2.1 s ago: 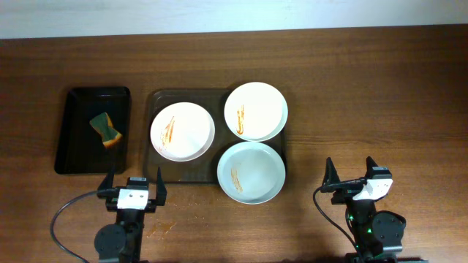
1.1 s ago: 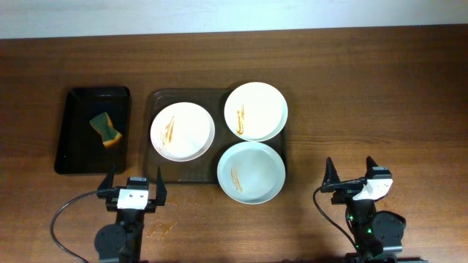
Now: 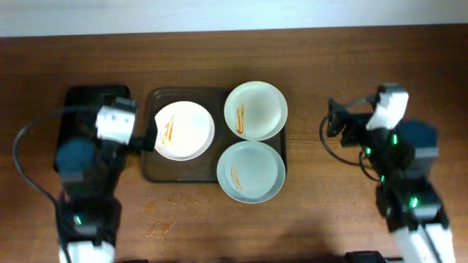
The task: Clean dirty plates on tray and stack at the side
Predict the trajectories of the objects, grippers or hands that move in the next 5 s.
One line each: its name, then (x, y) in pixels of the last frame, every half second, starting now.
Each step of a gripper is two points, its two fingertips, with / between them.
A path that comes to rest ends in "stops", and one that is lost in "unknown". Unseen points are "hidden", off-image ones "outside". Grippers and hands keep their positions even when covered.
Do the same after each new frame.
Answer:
green and yellow sponge: hidden (106, 130) (106, 130) (106, 130) (106, 130) (109, 128) (123, 108) (155, 105) (173, 119) (180, 113) (174, 116)
pale pink plate: (182, 131) (182, 131) (182, 131) (182, 131) (182, 131) (182, 131) (182, 131) (182, 131) (184, 126) (186, 120) (185, 121)
robot's left gripper: (107, 98)/(152, 111) (141, 85)/(172, 99) (82, 120)/(112, 103) (99, 129)/(116, 119) (103, 140)/(118, 132) (111, 136)/(111, 136) (130, 110)/(130, 110) (157, 106)/(157, 106) (172, 123)/(172, 123) (178, 116)/(178, 116) (167, 139)/(167, 139)
robot's right gripper: (330, 101)/(370, 99) (306, 62)/(340, 60) (210, 91)/(240, 89) (195, 107)/(224, 99) (197, 110)/(226, 102) (200, 114)/(226, 107) (209, 116)/(224, 115) (206, 133)/(213, 134) (214, 128)/(214, 128) (215, 125)/(215, 125) (212, 128)/(213, 128)

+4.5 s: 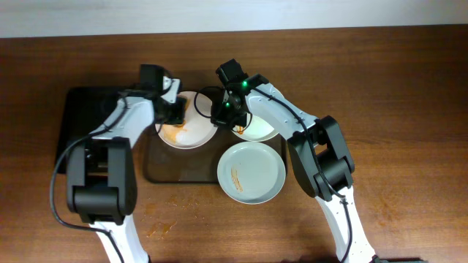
green and yellow sponge: (180, 113) (174, 116) (168, 119) (184, 120) (161, 125) (173, 131) (175, 115) (173, 98) (155, 78) (151, 74) (153, 78)
pale pink plate: (186, 120) (185, 121) (184, 122) (186, 125) (177, 136) (182, 134) (181, 132) (184, 128) (201, 113) (201, 94) (239, 89)
robot's left gripper: (178, 116)/(178, 116) (167, 139)/(167, 139) (175, 118)/(175, 118) (186, 121)/(186, 121) (160, 128)/(160, 128) (176, 137)/(176, 137) (170, 123)/(170, 123) (168, 87)/(168, 87) (152, 78)/(152, 78) stops
robot's right gripper: (215, 125)/(215, 125) (212, 128)/(213, 128) (215, 127)/(215, 127) (215, 129)/(215, 129) (207, 135)/(207, 135) (212, 133)/(212, 133) (210, 133)/(210, 133) (212, 134)/(213, 134) (234, 97)/(234, 97) (224, 86)/(225, 85) (253, 86)/(254, 86)

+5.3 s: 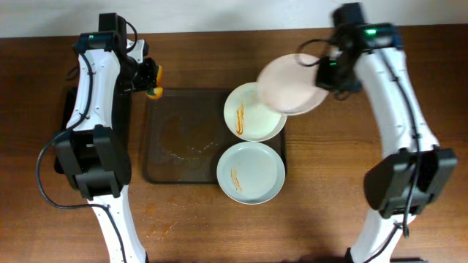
green and yellow sponge: (155, 83) (162, 82) (169, 81) (174, 81) (175, 80) (175, 80) (175, 80) (175, 81) (175, 82) (174, 84) (174, 87)
pale pink plate: (293, 85) (310, 100) (327, 116) (337, 126) stops
light blue plate: (251, 172) (251, 172) (251, 172) (251, 172) (251, 172) (251, 172) (246, 176) (221, 164) (198, 150) (192, 147) (184, 136)
robot's left gripper: (156, 86)/(156, 86) (168, 85)/(168, 85) (167, 85)/(167, 85) (176, 83)/(176, 83) (176, 83)/(176, 83) (176, 83)/(176, 83) (176, 83)/(176, 83) (176, 83)/(176, 83) (175, 85)/(175, 85) (175, 87)/(175, 87) (175, 89)/(175, 89)
robot's right gripper: (326, 88)/(326, 88) (362, 134)/(362, 134) (345, 115)/(365, 127) (276, 100)/(294, 104) (280, 135)/(295, 137) (277, 172)/(286, 172) (273, 177)/(282, 176) (253, 164)/(253, 164) (225, 143)/(225, 143) (213, 144)/(227, 146) (212, 133)/(213, 133)

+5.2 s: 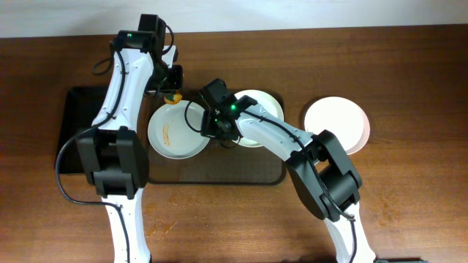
green and yellow sponge: (173, 88) (166, 101) (167, 115) (179, 122) (175, 135) (175, 127) (178, 111) (181, 108) (184, 118) (179, 125) (160, 123)
light blue plate: (179, 129) (180, 127) (186, 124) (188, 123) (183, 129) (182, 127) (182, 121) (183, 119) (183, 121) (182, 124) (177, 130)
robot's left gripper: (175, 92)/(175, 92) (164, 103)/(164, 103) (166, 111)/(166, 111) (179, 126)/(179, 126) (179, 131)/(179, 131) (171, 134)/(171, 134) (158, 113)/(158, 113) (194, 115)/(194, 115) (160, 136)/(160, 136) (191, 106)/(191, 106) (159, 129)/(159, 129)

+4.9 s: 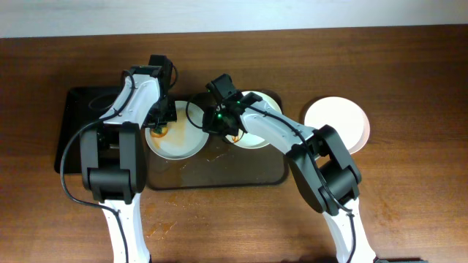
green and yellow sponge: (160, 123) (161, 117) (157, 82) (156, 75) (158, 79) stops
light blue plate: (177, 130) (179, 128) (191, 119) (204, 102) (247, 92) (309, 89) (337, 117) (342, 127) stops
robot's left gripper: (159, 129)/(159, 129) (169, 122)/(169, 122) (156, 71)/(156, 71) (158, 81)/(158, 81) stops
robot's right gripper: (208, 128)/(210, 128) (206, 128)/(207, 128) (218, 127)/(218, 127) (236, 98)/(236, 98) (236, 95)/(236, 95) (335, 90)/(335, 90) (367, 130)/(367, 130) (325, 111)/(341, 119) (267, 118)/(280, 123) (260, 137)/(274, 140) (274, 129)/(289, 131)

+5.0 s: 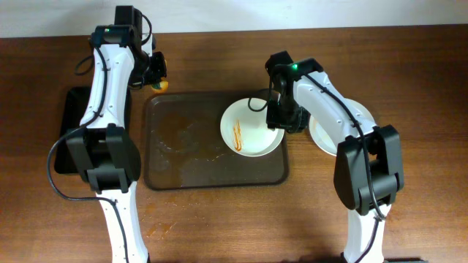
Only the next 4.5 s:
green and yellow sponge: (159, 77) (159, 77) (159, 77) (160, 82) (161, 92) (183, 115) (197, 113) (198, 110) (197, 107) (197, 104)
pale green plate: (252, 127) (249, 126) (233, 128) (225, 125) (206, 120) (202, 118) (202, 116) stops
robot's left gripper: (160, 80)/(160, 80) (160, 80)/(160, 80) (160, 80)/(160, 80) (160, 80)/(160, 80) (162, 90)/(162, 90) (190, 118)/(190, 118) (206, 126)/(206, 126) (180, 127)/(180, 127) (207, 125)/(207, 125) (196, 107)/(196, 107)
robot's right gripper: (274, 129)/(289, 131) (264, 144)/(277, 145) (249, 138)/(264, 136) (254, 126)/(266, 128) (233, 123)/(233, 123) (231, 121)/(231, 121) stops

